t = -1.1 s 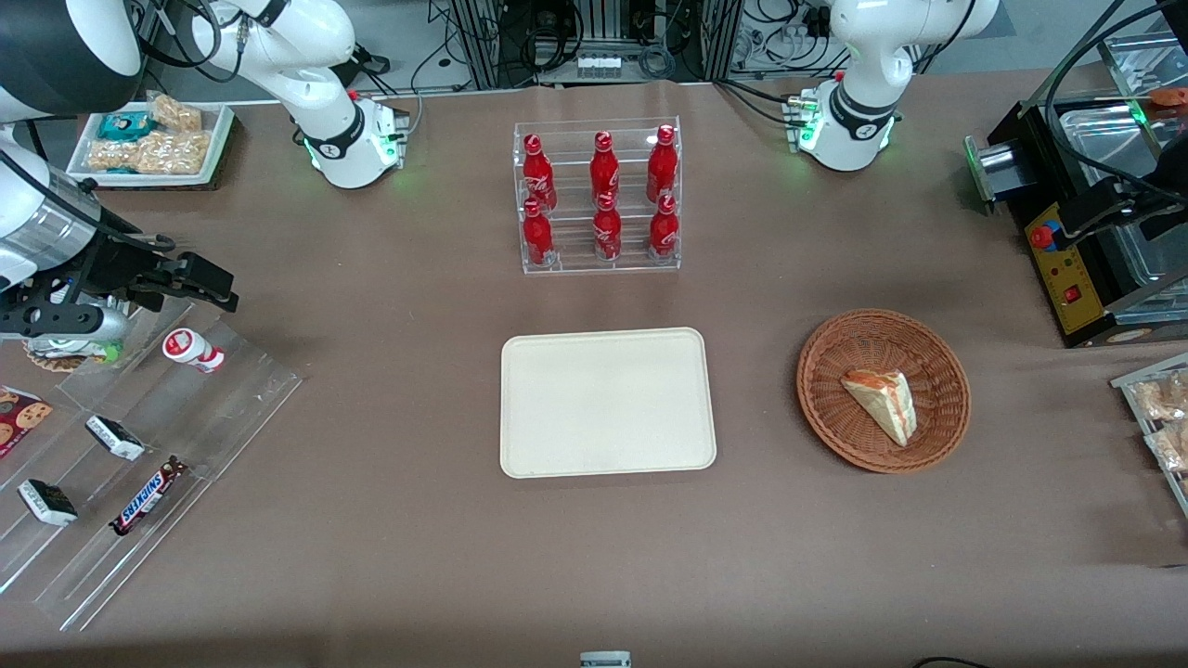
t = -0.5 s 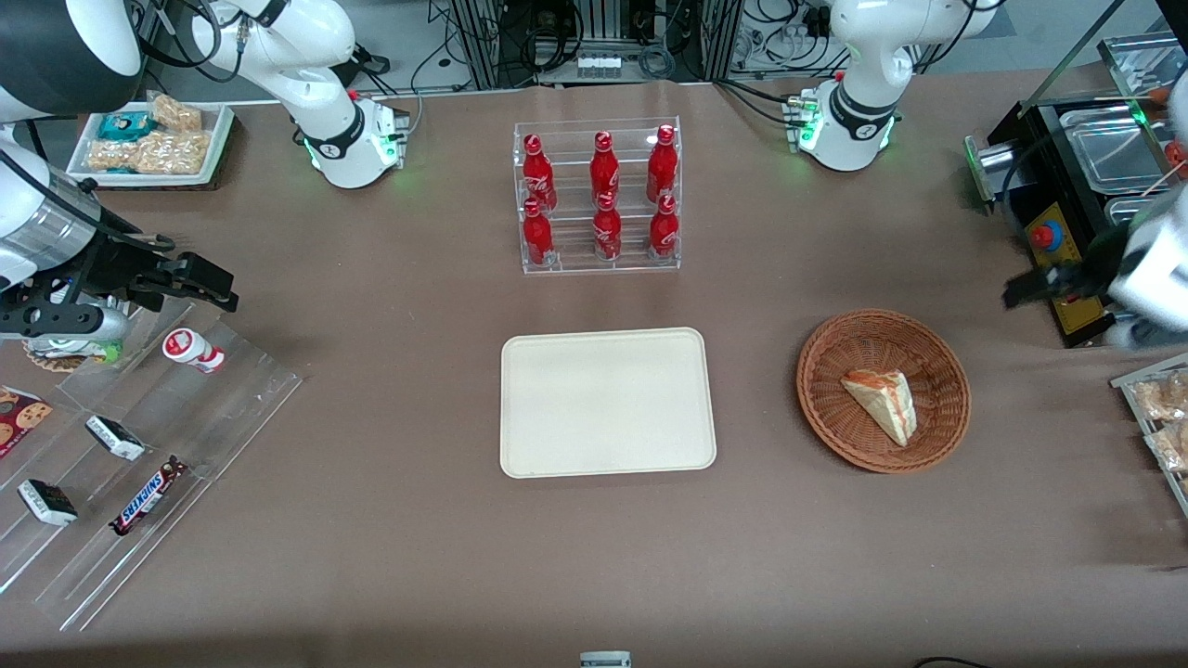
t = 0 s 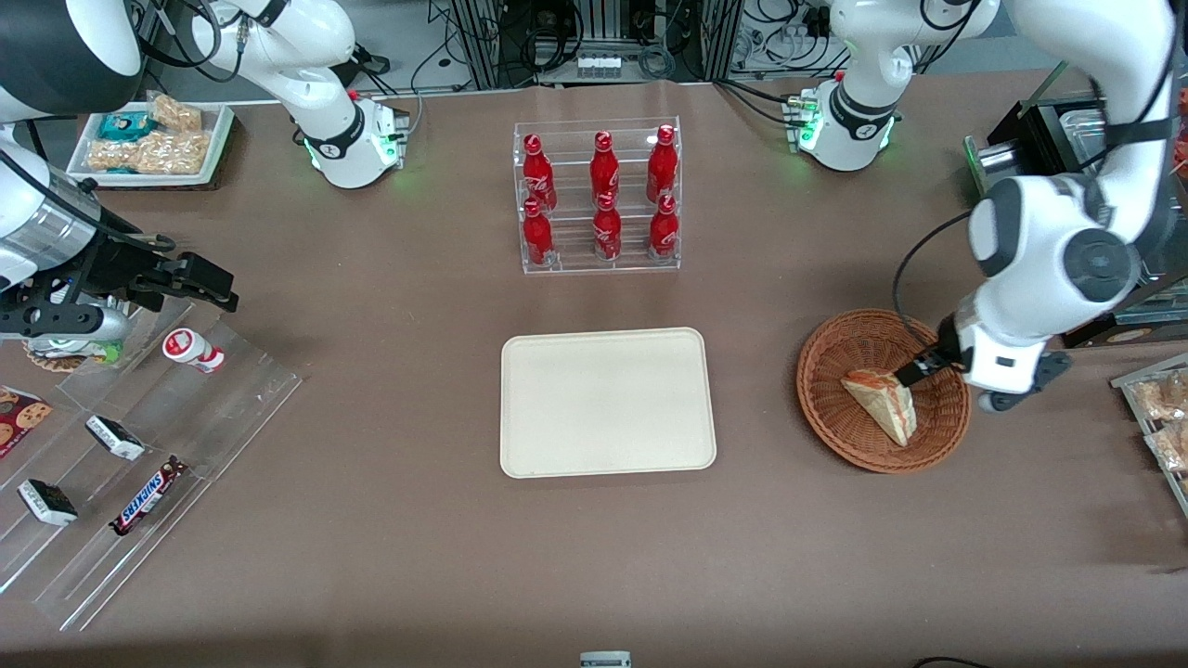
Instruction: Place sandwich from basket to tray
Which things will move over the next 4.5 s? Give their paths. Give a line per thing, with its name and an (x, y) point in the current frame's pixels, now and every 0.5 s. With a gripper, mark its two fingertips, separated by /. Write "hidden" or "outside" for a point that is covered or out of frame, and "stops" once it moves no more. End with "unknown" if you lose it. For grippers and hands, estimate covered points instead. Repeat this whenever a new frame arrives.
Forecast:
triangular sandwich: (884, 403) (884, 403) (886, 408) (784, 380) (648, 402) (619, 409) stops
gripper: (904, 378)/(947, 349) (870, 392)/(908, 363) (888, 393)/(902, 382) (781, 350)/(790, 346) (620, 358)/(628, 357) (605, 387)/(628, 385) (633, 390)/(689, 369) (863, 355)/(925, 318) (1012, 254)/(1085, 240) (1022, 289)/(1098, 281)

